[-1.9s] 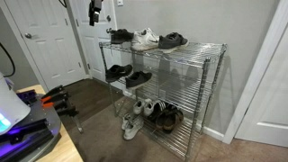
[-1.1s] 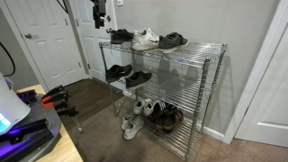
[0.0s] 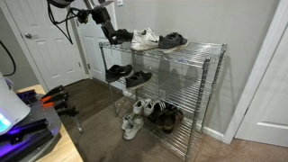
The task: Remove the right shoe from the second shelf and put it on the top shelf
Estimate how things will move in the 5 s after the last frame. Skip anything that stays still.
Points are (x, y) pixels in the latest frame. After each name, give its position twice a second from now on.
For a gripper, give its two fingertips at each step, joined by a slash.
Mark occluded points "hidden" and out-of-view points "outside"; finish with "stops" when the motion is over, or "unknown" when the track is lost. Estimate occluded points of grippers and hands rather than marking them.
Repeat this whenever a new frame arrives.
gripper: (117, 45)/(113, 45) (114, 52)/(111, 52) (116, 51)/(113, 51) (120, 62)/(116, 59) (128, 67)/(124, 63) (132, 68)/(127, 64) (132, 68)/(128, 64) (132, 72)/(127, 69) (133, 78)/(128, 76) (134, 81)/(129, 79) (136, 81)/(132, 78)

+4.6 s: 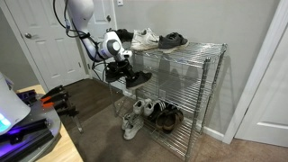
dark gray sneaker with off-white sole: (138, 80) (138, 80) (138, 80) (138, 80) (138, 80) (137, 81) (135, 83) (138, 87) (142, 92) (151, 88) (157, 83)
gripper: (134, 81)/(129, 79) (137, 81)/(133, 78) (136, 85)/(133, 82) (135, 86)/(133, 84) (135, 86)/(134, 85) (134, 86)/(133, 86) (131, 88)/(130, 87) (132, 90)/(132, 90) (133, 95)/(133, 94) (136, 95)/(136, 94) (139, 89)/(139, 88)

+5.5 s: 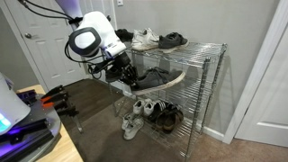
dark gray sneaker with off-white sole: (157, 82) (159, 82) (170, 84) (184, 68) (184, 45) (183, 37) (184, 36) (185, 39) (185, 42) (187, 45) (187, 47)
gripper: (138, 89)/(138, 88) (139, 89)/(139, 88) (145, 91)/(147, 90) (157, 78)/(158, 76) (160, 55)/(161, 54) (163, 45)/(163, 44) (167, 38)/(167, 38) (166, 40)/(166, 40) (172, 45)/(172, 45) (178, 48)/(178, 47) (182, 43)/(179, 41)

